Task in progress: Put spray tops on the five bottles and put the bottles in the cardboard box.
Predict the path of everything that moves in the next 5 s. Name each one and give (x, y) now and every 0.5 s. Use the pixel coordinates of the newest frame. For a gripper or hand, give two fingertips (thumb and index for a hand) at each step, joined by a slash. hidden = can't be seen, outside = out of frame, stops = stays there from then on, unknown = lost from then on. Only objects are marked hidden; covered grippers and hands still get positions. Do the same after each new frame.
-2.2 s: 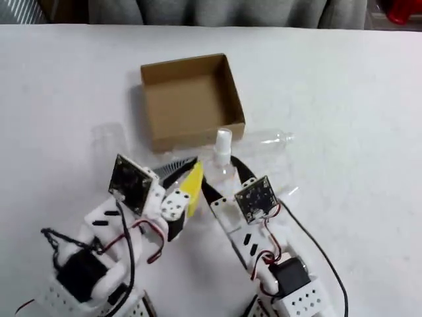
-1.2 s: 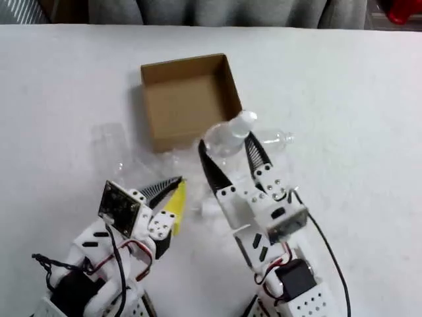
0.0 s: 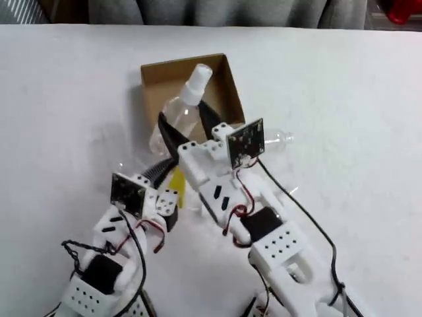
clear plastic bottle: (173, 125) (176, 135) (198, 128) (211, 111) (217, 86) (222, 73) (234, 76) (275, 108) (299, 142) (307, 157) (309, 158)
white spray top: (196, 85) (216, 126) (239, 128) (247, 114) (246, 87) (247, 69) (260, 69) (296, 95) (313, 124) (320, 137) (322, 139)
left gripper: (177, 158)/(181, 162) (175, 158)/(178, 162) (158, 151)/(162, 153) (108, 160)/(112, 161) (96, 162)/(100, 163) (96, 162)/(100, 163) (96, 162)/(100, 163) (96, 162)/(100, 163) (89, 163)/(93, 164) (72, 129)/(77, 129) (100, 107)/(110, 108)
right gripper: (161, 112)/(200, 101) (169, 132)/(203, 119) (194, 124)/(225, 115) (206, 108)/(239, 99) (211, 83)/(239, 77) (219, 67)/(242, 64) (229, 68)/(253, 66) (259, 96)/(287, 98) (285, 137)/(311, 134) (294, 153)/(320, 150) (295, 155)/(322, 152)

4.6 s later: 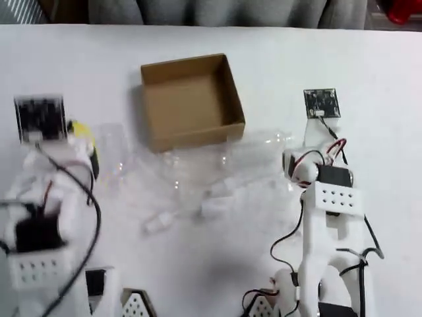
clear plastic bottle: (309, 158) (309, 158) (309, 158) (308, 159) (307, 160) (307, 160) (307, 160) (307, 160) (307, 160) (307, 160) (299, 151)
white spray top: (322, 139) (322, 139) (322, 139) (321, 140) (321, 141) (321, 141) (321, 141) (321, 141) (321, 141) (321, 141) (314, 132)
cardboard box: (192, 102) (192, 102) (192, 102) (192, 102) (191, 104) (189, 108) (199, 127) (197, 127) (195, 127) stops
clear plastic bottle: (259, 145) (259, 145) (259, 145) (259, 145) (259, 148) (260, 151) (263, 158) (261, 157) (261, 157) (260, 157) (255, 157)
clear plastic bottle: (196, 160) (196, 160) (196, 160) (196, 160) (196, 162) (196, 165) (198, 184) stops
clear plastic bottle: (150, 178) (150, 178) (150, 178) (150, 178) (149, 179) (148, 181) (140, 189) stops
white spray top: (161, 221) (161, 221) (161, 221) (161, 221) (161, 221) (160, 221) (155, 227) stops
white spray top: (217, 207) (217, 207) (217, 207) (217, 207) (217, 208) (216, 209) (214, 228) stops
white spray top: (223, 187) (223, 187) (223, 187) (223, 187) (224, 188) (226, 189) (238, 210) stops
left gripper: (69, 121)/(74, 121) (110, 106)/(121, 107) (133, 106)/(155, 106) (137, 109)/(162, 109) (139, 112)/(157, 113) (142, 115)/(149, 116) (149, 125)/(155, 127) (147, 126)/(154, 127) (142, 127)/(159, 126) (136, 129)/(165, 127) (125, 129)/(163, 121)
right gripper: (295, 155)/(322, 152) (295, 155)/(322, 152) (296, 154)/(322, 152) (295, 155)/(322, 152) (295, 156)/(321, 153) (295, 156)/(321, 153) (295, 156)/(321, 153) (295, 156)/(321, 153) (295, 156)/(321, 153) (295, 156)/(321, 153) (284, 147)/(312, 144)

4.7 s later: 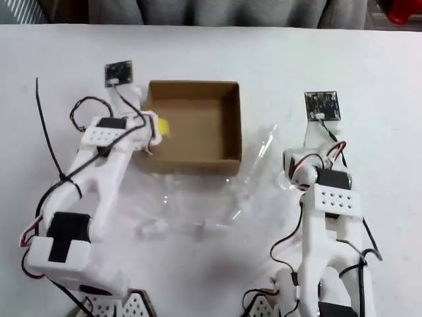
clear plastic bottle: (307, 160) (294, 145) (277, 119) (251, 100) (221, 90) (222, 95) (223, 100) (226, 101) stops
white spray top: (321, 141) (309, 127) (298, 106) (276, 91) (247, 81) (245, 81) (242, 80) (240, 78) (239, 77) stops
clear plastic bottle: (260, 157) (251, 156) stops
left gripper: (134, 130)/(167, 127) (119, 128)/(159, 118) (112, 126)/(155, 113) (108, 126)/(151, 112) (103, 128)/(144, 114) (102, 126)/(143, 112) stops
right gripper: (295, 156)/(321, 153) (276, 140)/(306, 137) (261, 112)/(290, 110) (239, 93)/(266, 91) (212, 87)/(237, 82) (216, 90)/(240, 87) (219, 94)/(242, 92) stops

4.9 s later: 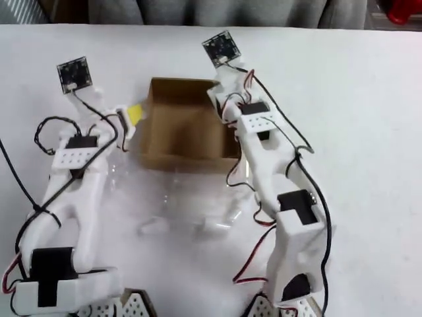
white spray top: (237, 75) (237, 74) (237, 72) (236, 71) (235, 70) (235, 71) (236, 70) (238, 68) (239, 66) (240, 63) (240, 61)

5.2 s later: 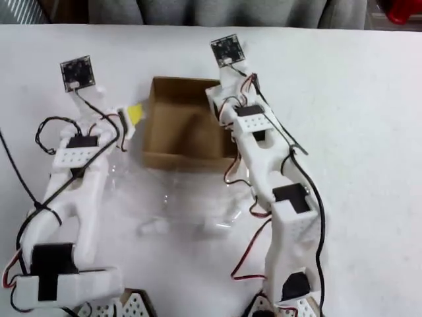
clear plastic bottle: (226, 94) (207, 113) (203, 117) (204, 119) (206, 119) (205, 119) (208, 123) (215, 129) (219, 133) (213, 139) (209, 142)
white spray top: (240, 61) (235, 75) (234, 78) (235, 79) (237, 80) (239, 81) (242, 85) (244, 89) (248, 89) (266, 84) (305, 84)
right gripper: (219, 92)/(243, 89) (220, 92)/(246, 89) (226, 82)/(252, 82) (233, 70)/(257, 74) (231, 69)/(253, 71) (232, 78)/(250, 78) (234, 82)/(250, 82) (237, 85)/(252, 85) (241, 85)/(255, 85) (258, 80)/(273, 80) (298, 80)/(313, 82)
human hand: outside outside outside outside (257, 293)/(301, 275) (253, 274)/(295, 268) (253, 283)/(294, 274) (259, 301)/(298, 280) (284, 316)/(320, 301) outside outside

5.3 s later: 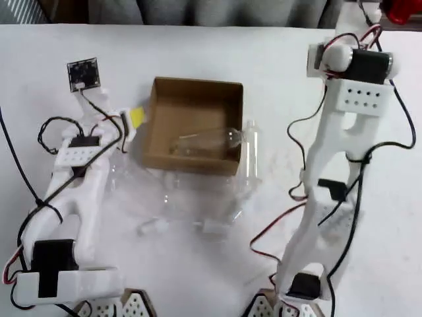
clear plastic bottle: (206, 142) (206, 142) (206, 142) (206, 142) (206, 142) (206, 142) (206, 142) (206, 142) (201, 138) (196, 133) (193, 130)
white spray top: (338, 86) (347, 131) (346, 155) (342, 174) (338, 193) stops
left gripper: (103, 125)/(144, 115) (103, 125)/(144, 115) (121, 125)/(157, 126) (145, 125)/(174, 141) (168, 125)/(191, 155) (189, 135)/(205, 172) (201, 116)/(217, 148) (203, 125)/(214, 153) (202, 125)/(214, 149) (200, 125)/(214, 144) (199, 124)/(214, 141)
right gripper: (330, 81)/(345, 85) (340, 129)/(355, 132) (352, 156)/(367, 162) (365, 179)/(381, 187) (378, 202)/(394, 212) (381, 206)/(397, 216) (382, 205)/(398, 215) (379, 207)/(395, 217) (366, 201)/(383, 210) (352, 194)/(371, 204) (342, 190)/(361, 199)

